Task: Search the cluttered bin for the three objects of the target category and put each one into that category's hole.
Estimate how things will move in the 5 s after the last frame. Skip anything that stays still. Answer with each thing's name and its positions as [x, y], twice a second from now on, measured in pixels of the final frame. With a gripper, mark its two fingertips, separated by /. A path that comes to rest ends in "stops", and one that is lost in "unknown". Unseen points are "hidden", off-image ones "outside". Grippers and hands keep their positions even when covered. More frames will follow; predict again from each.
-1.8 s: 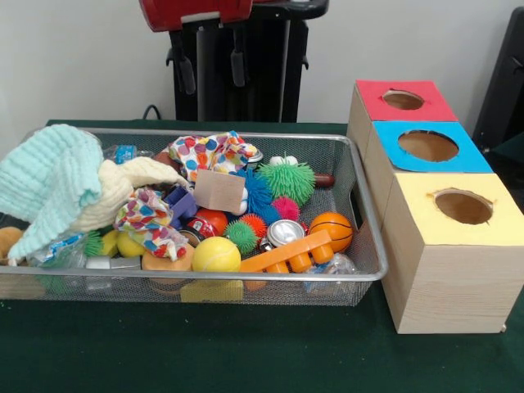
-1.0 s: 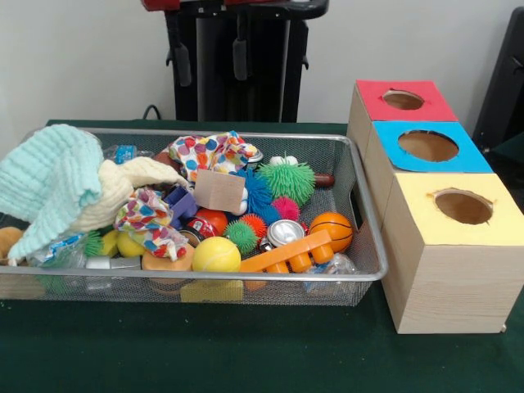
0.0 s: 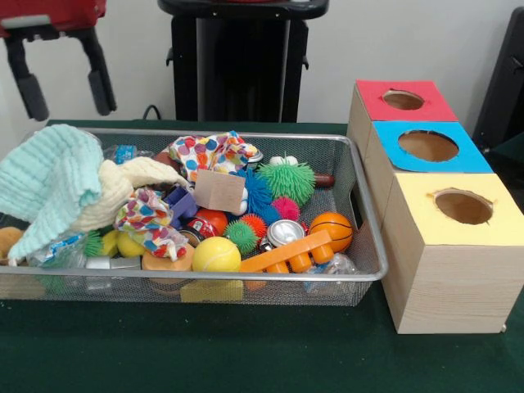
gripper: [89, 114]/[39, 119] [60, 151]/[11, 155] [69, 177]/[23, 181] [90, 208]/[48, 212] [102, 220]/[62, 225] [70, 210]/[30, 215] [13, 190]/outside outside outside outside outside

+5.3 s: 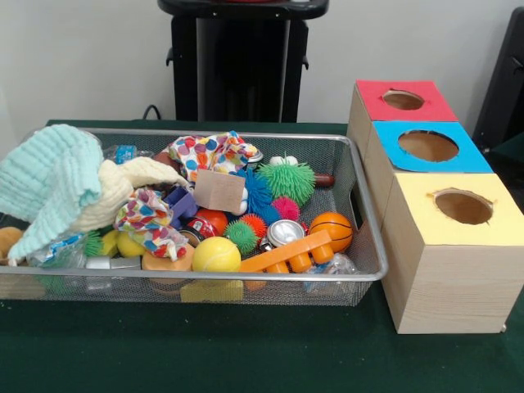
gripper: outside outside outside [12, 173]/outside [16, 178]/outside [36, 222]/outside [62, 264]/[17, 265] [76, 276]/[32, 278] [58, 276]/[14, 277] [4, 245]/outside outside

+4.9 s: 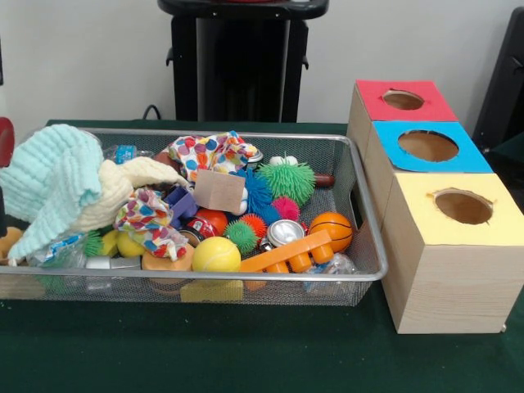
gripper: outside outside [30, 241]/outside [31, 245]/outside [40, 264]/[2, 264] [40, 266]/[4, 266] [30, 251]/outside [31, 238]/outside [34, 239]/outside [29, 237]/outside [18, 225]/outside

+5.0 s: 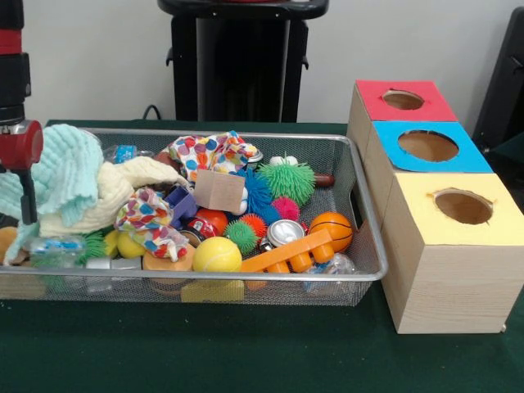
cream knitted cloth: [111, 194] [112, 195] [113, 195] [112, 195] [113, 195] [116, 195] stops
crushed plastic bottle with blue label: [55, 248] [61, 251] [61, 251] [61, 251] [62, 251] [66, 251] [73, 250] stops
colourful polka-dot cloth: [151, 223] [151, 223] [151, 223] [151, 223] [153, 223] [156, 222] [166, 222] stops
gripper: [18, 225]/outside [34, 217]/outside [45, 221]/[11, 222] [44, 224]/[11, 225] [19, 217]/outside [29, 223]/outside [63, 240]/[31, 241] [60, 241]/[28, 242] [46, 238]/[14, 239] [35, 233]/[3, 233] [38, 225]/[6, 225]

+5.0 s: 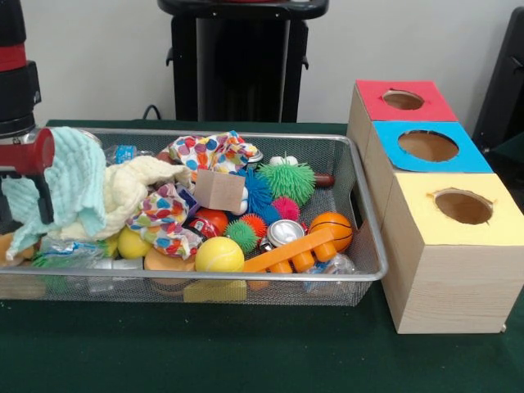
gripper: [37, 225]/[5, 226] [43, 225]/[11, 226] [41, 224]/[8, 225] [16, 224]/outside outside outside outside outside outside outside outside

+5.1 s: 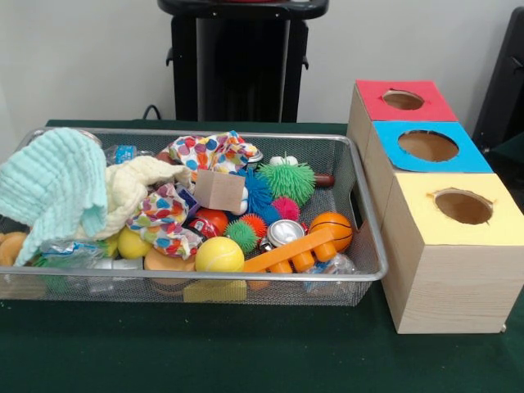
gripper: outside outside outside [1, 150]/outside [34, 155]/outside [43, 172]/outside [53, 188]/[11, 188] [53, 191]/[12, 191] [29, 185]/outside [11, 178]/outside [14, 173]/outside

